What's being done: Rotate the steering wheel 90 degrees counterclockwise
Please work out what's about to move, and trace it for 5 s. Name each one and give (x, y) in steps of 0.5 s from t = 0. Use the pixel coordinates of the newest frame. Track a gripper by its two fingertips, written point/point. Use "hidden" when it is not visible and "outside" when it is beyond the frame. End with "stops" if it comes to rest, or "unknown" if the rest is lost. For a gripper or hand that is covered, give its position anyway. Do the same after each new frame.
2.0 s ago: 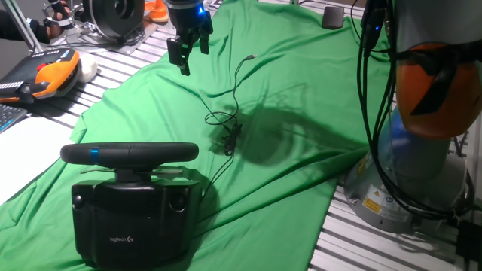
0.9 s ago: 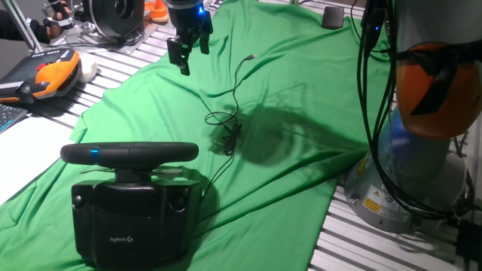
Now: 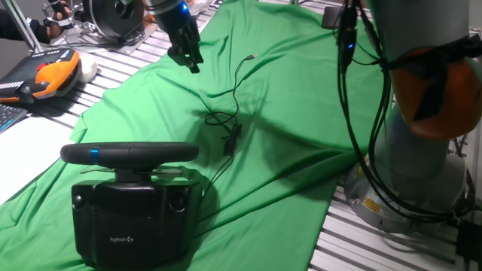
gripper: (195, 72)/(199, 63) (198, 68)/(198, 67) (197, 67)/(197, 67) (197, 68)/(197, 68) (197, 68)/(197, 68) (196, 68)/(196, 68) (196, 68)/(196, 68) (173, 75)/(173, 75) (165, 88)/(165, 88) (158, 100)/(158, 100) (154, 120)/(154, 120)

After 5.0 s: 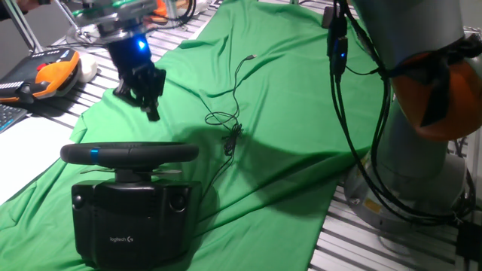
gripper: (155, 119)/(155, 119) (148, 132)/(148, 132) (148, 132)/(148, 132) (148, 132)/(148, 132) (148, 132)/(148, 132) (153, 138)/(153, 138) (160, 143)/(160, 143) (164, 145)/(164, 145) (166, 148)/(166, 148) stops

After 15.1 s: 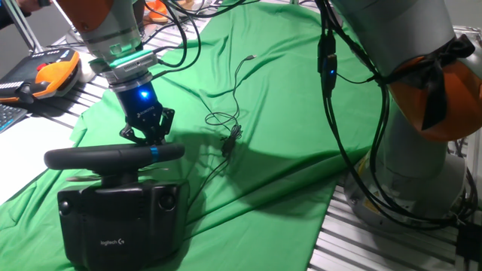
gripper: (161, 154)/(161, 154) (159, 155)/(159, 155) (161, 151)/(161, 151) (159, 152)/(159, 152) (156, 153)/(156, 153) (153, 152)/(153, 152) (155, 149)/(155, 149) (152, 152)/(152, 152) (149, 154)/(149, 154) (147, 153)/(147, 153) (148, 147)/(148, 147)

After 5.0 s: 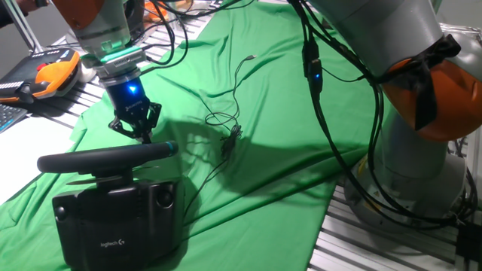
gripper: (148, 147)/(148, 147) (146, 150)/(146, 150) (142, 153)/(142, 153) (138, 156)/(138, 156) (138, 154)/(138, 154) (137, 155)/(137, 155) (137, 155)/(137, 155) (138, 152)/(138, 152) (138, 152)/(138, 152) (135, 155)/(135, 155) (132, 157)/(132, 157)

